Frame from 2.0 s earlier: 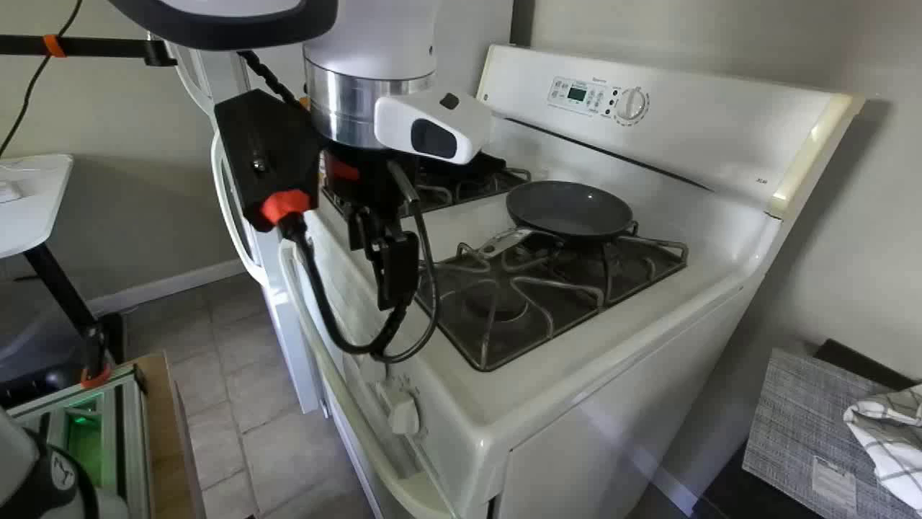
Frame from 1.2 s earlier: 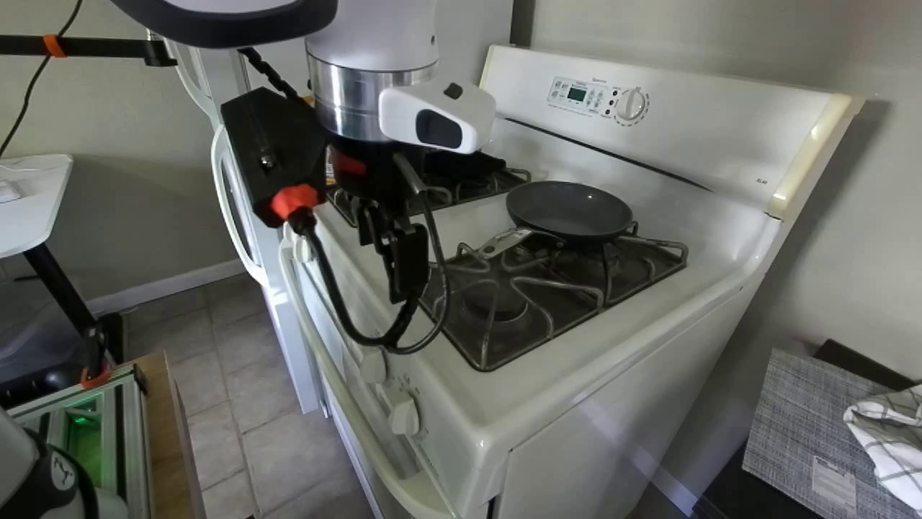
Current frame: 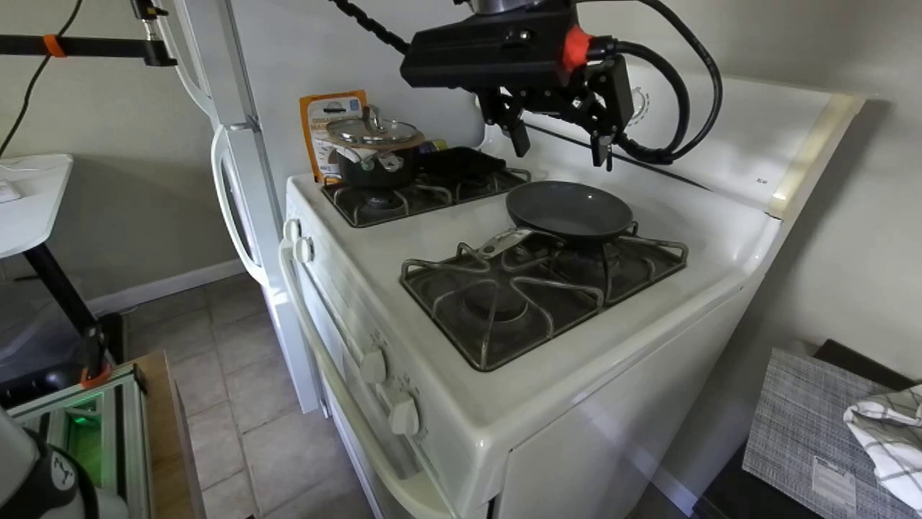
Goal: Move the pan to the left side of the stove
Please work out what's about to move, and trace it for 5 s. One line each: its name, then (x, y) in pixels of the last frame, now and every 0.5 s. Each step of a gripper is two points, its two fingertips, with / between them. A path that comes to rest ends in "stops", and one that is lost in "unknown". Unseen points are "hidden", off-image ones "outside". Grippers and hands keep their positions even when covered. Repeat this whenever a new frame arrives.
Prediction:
dark frying pan: (566, 213) (566, 213) (566, 213) (566, 213) (566, 213) (567, 214) (570, 214) (574, 213) (567, 202) (555, 182) (543, 162)
gripper: (598, 161)/(526, 154) (586, 169)/(517, 162) (557, 215)/(500, 201) (550, 245)/(497, 228) (546, 257)/(496, 238) (531, 260)/(509, 251) (522, 255)/(519, 253) (529, 234)/(526, 233) (537, 219)/(534, 218) (535, 193)/(531, 193) (542, 154)/(538, 155)

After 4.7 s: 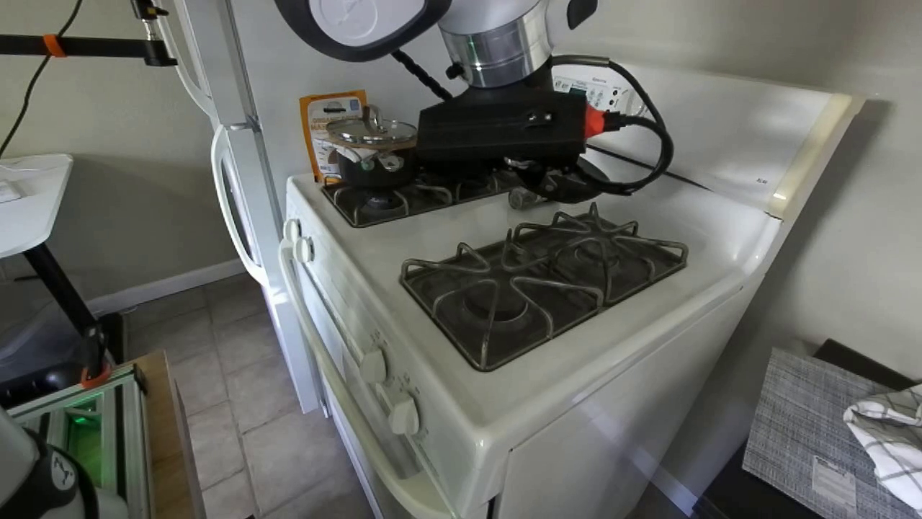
dark frying pan: (550, 174) (539, 155) (525, 145) (507, 147) (496, 127) (488, 129) (480, 130) (471, 131) (466, 135) (464, 141) (464, 147)
gripper: (537, 185)/(533, 186) (541, 134)/(537, 135) (537, 153)/(533, 154) (531, 148)/(528, 149) (536, 110)/(534, 112) (523, 107)/(521, 109) (530, 119)/(528, 121) (522, 125)/(520, 127) (517, 123)/(516, 125) (512, 132)/(511, 134) (508, 134)/(507, 136)

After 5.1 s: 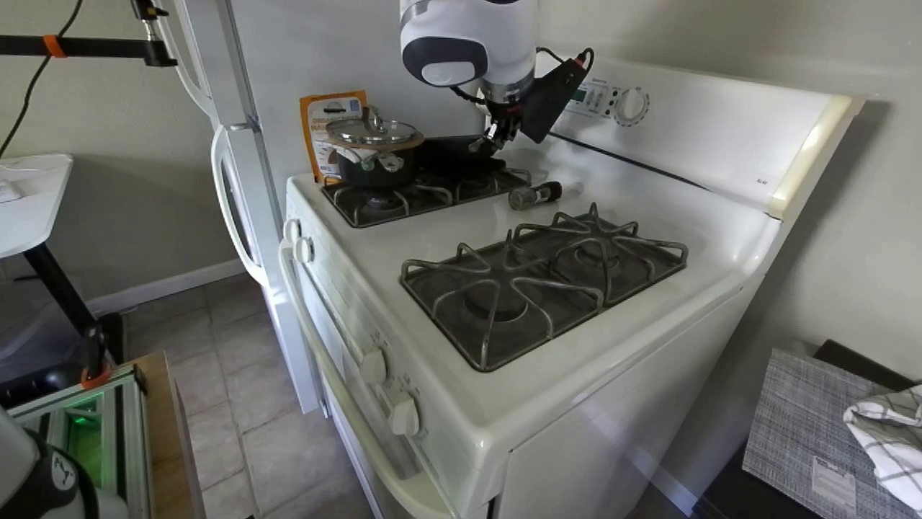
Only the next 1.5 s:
gripper: (509, 137)/(508, 139) (513, 150)/(512, 151) (527, 164)/(512, 182) (532, 109)/(506, 140)

